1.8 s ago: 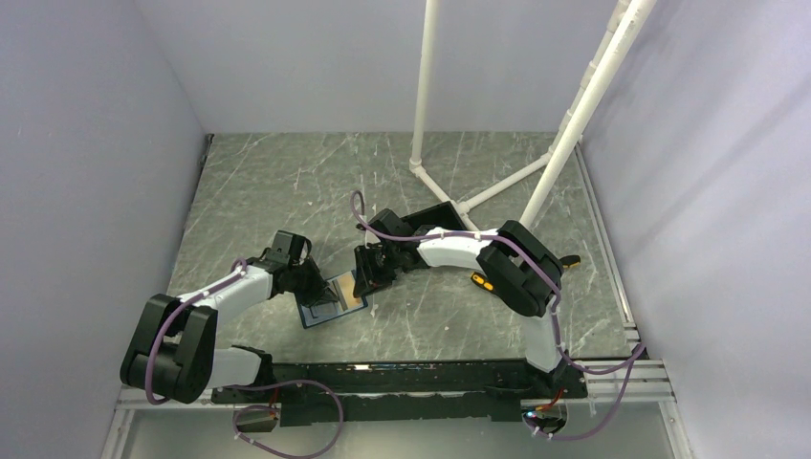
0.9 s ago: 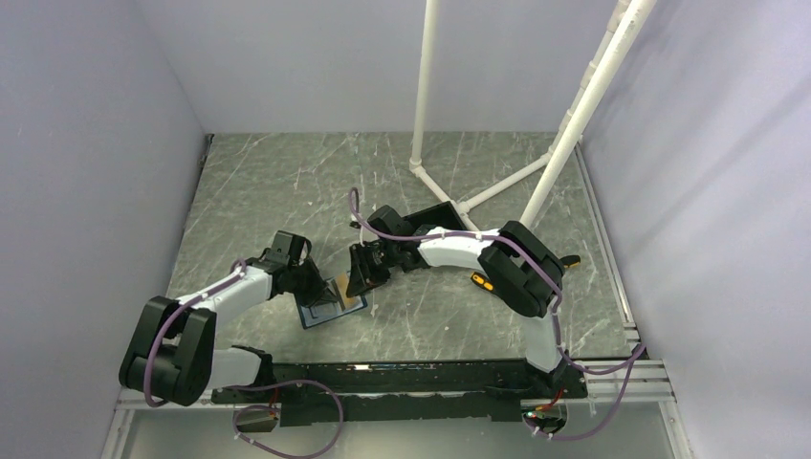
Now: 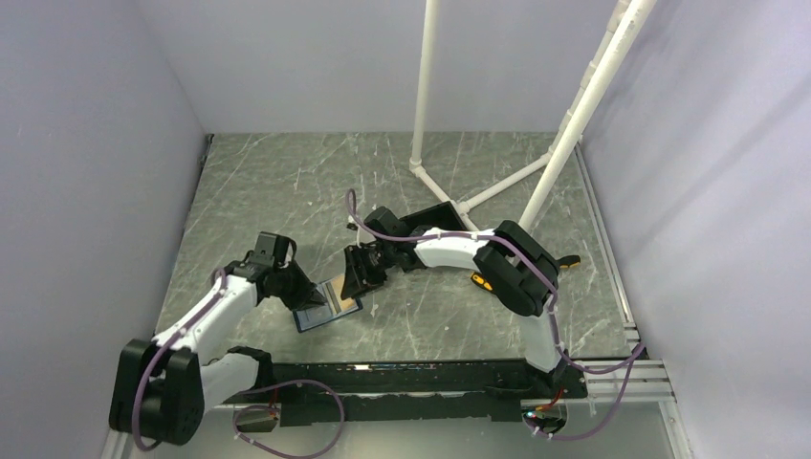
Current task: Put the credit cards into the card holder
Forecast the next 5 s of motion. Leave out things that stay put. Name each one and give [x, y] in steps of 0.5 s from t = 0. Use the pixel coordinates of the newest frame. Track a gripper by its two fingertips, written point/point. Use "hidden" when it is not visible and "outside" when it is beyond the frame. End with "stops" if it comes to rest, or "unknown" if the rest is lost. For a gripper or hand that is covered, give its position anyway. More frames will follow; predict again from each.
blue card holder: [327, 303] [327, 303] [327, 303] [326, 303] [326, 303] [326, 303] [325, 303] [324, 303] [329, 296] [336, 290] [338, 290]
robot's left gripper: [323, 301]/[325, 300] [331, 301]/[331, 301] [331, 302]/[331, 302] [331, 303]/[331, 303] [331, 303]/[331, 303] [331, 303]/[331, 303] [330, 303]/[330, 303] [330, 303]/[330, 303] [315, 293]/[326, 280] [326, 281]/[340, 262] [330, 272]/[336, 264]
robot's right gripper: [342, 297]/[351, 296] [350, 301]/[358, 301] [349, 304]/[357, 303] [346, 303]/[354, 302] [347, 305]/[355, 304] [347, 305]/[356, 304] [350, 306]/[357, 305] [350, 307]/[353, 307] [346, 296]/[346, 296] [352, 280]/[352, 280] [350, 285]/[350, 285]

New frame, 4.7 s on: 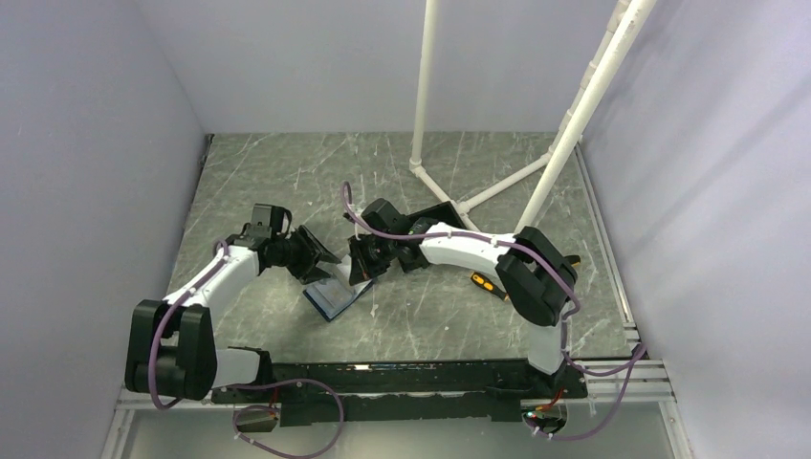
robot's left gripper: [330, 274]/[339, 261] [329, 279]/[334, 274] [326, 286]/[330, 282] [325, 286]/[329, 282] [324, 287]/[329, 283] [313, 290]/[327, 277] [337, 272]/[339, 270] [330, 298]/[330, 298] stops
robot's right gripper: [351, 283]/[351, 283] [348, 288]/[351, 287] [346, 289]/[361, 278] [337, 300]/[355, 280] [340, 296]/[352, 284] [351, 284]/[355, 281] [349, 287]/[354, 285] [358, 280]/[373, 272] [365, 262]/[386, 248] [392, 237]/[416, 229] [388, 248]/[409, 242]

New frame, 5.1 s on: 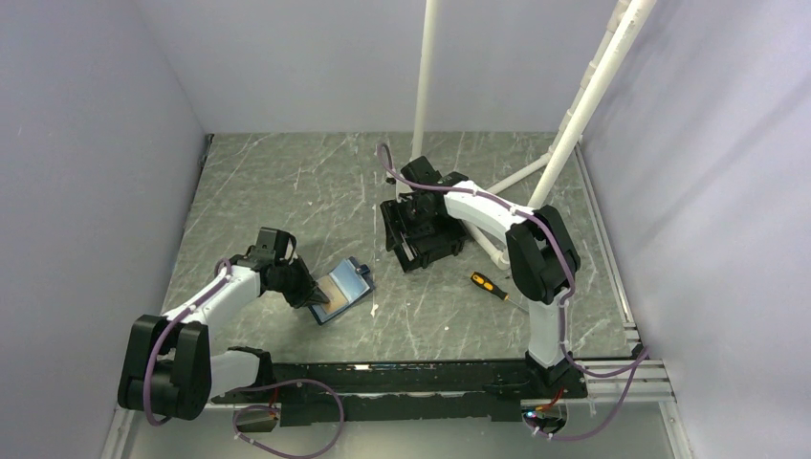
robot's left gripper: [327, 299]/[327, 299] [327, 299]/[327, 299] [326, 300]/[326, 300] [326, 300]/[326, 300] [325, 300]/[325, 300] [324, 299]/[325, 299] [342, 250]/[355, 239] [377, 219]/[384, 211] [392, 212]/[392, 212] [387, 226]/[387, 226] [386, 221]/[386, 221]
robot's right gripper: [388, 248]/[407, 243] [389, 250]/[407, 246] [393, 248]/[405, 245] [393, 244]/[403, 242] [397, 242]/[401, 241] [404, 228]/[404, 228] [413, 222]/[413, 222] [396, 215]/[396, 215] [403, 211]/[408, 212] [408, 218]/[419, 222] [406, 222]/[418, 227]

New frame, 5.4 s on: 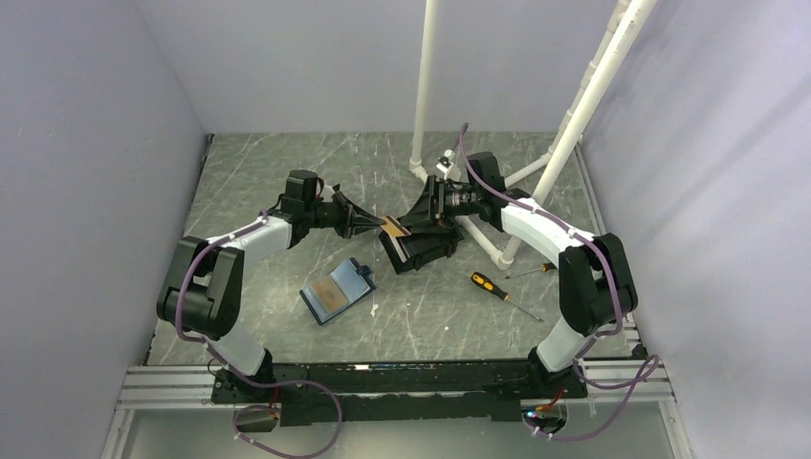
gold credit card with black stripe: [394, 227] [380, 239] [363, 254] [345, 268] [350, 278] [351, 282] [350, 282] [348, 283] [344, 284] [338, 286] [335, 289]
robot's left gripper: [385, 223]/[385, 223] [384, 225]/[384, 225] [358, 257]/[368, 241] [301, 308]/[327, 285] [301, 315]/[321, 298] [309, 307]/[320, 298] stops
robot's right gripper: [402, 222]/[411, 229] [398, 228]/[399, 229] [378, 238]/[378, 238] [352, 265]/[352, 265] [357, 274]/[357, 274] [358, 278]/[358, 278] [356, 278]/[356, 278] [355, 279]/[355, 279] [352, 283]/[353, 283] [347, 281]/[348, 281] [346, 285]/[346, 285]

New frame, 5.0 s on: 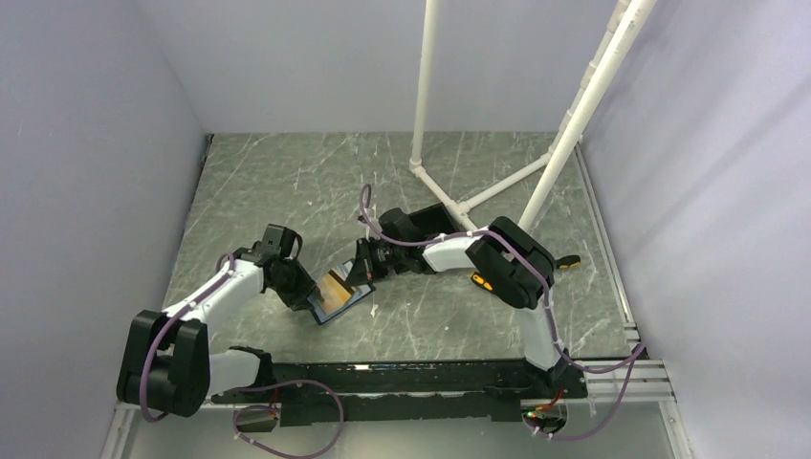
blue card holder: [338, 292] [338, 293] [336, 295] [336, 294] [339, 295] [338, 297] [341, 295] [342, 294] [349, 284] [354, 278] [356, 279]
robot's left gripper: [314, 305]/[321, 299] [299, 315]/[314, 299] [303, 316]/[306, 314] [301, 318]/[307, 312] [301, 319]/[306, 314] [301, 319]/[308, 312] [305, 324]/[312, 314] [309, 318]/[311, 316] [321, 288]/[326, 281] [331, 270]/[336, 265] [348, 267]/[351, 263]
robot's right gripper: [345, 286]/[345, 286] [343, 289]/[346, 289] [336, 298]/[340, 295] [331, 304]/[341, 296] [333, 296]/[348, 285] [320, 293]/[333, 284] [348, 282]/[355, 278] [349, 281]/[354, 278] [346, 281]/[350, 279] [349, 281]/[358, 277] [366, 277]/[383, 268]

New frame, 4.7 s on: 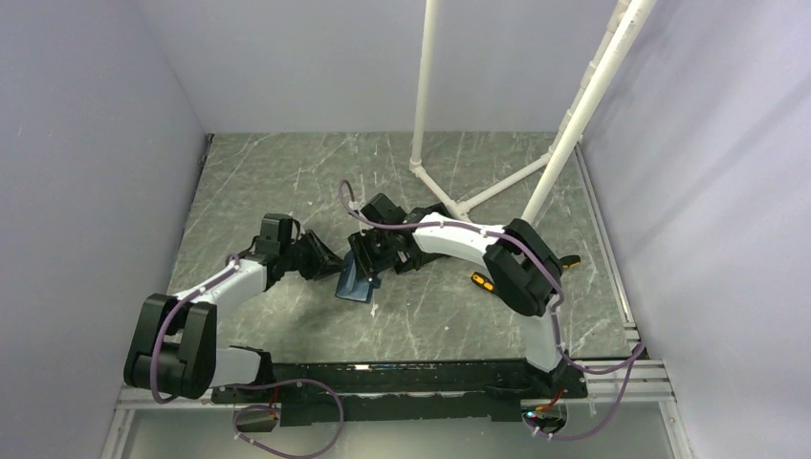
robot's left gripper: [341, 267]/[345, 263] [351, 273]/[353, 270] [351, 275]/[354, 273] [350, 277]/[353, 275] [349, 275]/[353, 271] [363, 289]/[363, 289] [363, 290]/[363, 290] [362, 291]/[362, 291] [362, 291]/[362, 291] [362, 291]/[362, 291] [355, 293]/[360, 289]
robot's right gripper: [358, 279]/[370, 273] [367, 287]/[383, 276] [358, 286]/[373, 272] [362, 291]/[368, 285] [381, 301]/[387, 295] [378, 291]/[394, 288] [370, 293]/[389, 289] [373, 294]/[385, 292] [382, 298]/[391, 297] [384, 303]/[390, 303] [390, 303]/[390, 303]

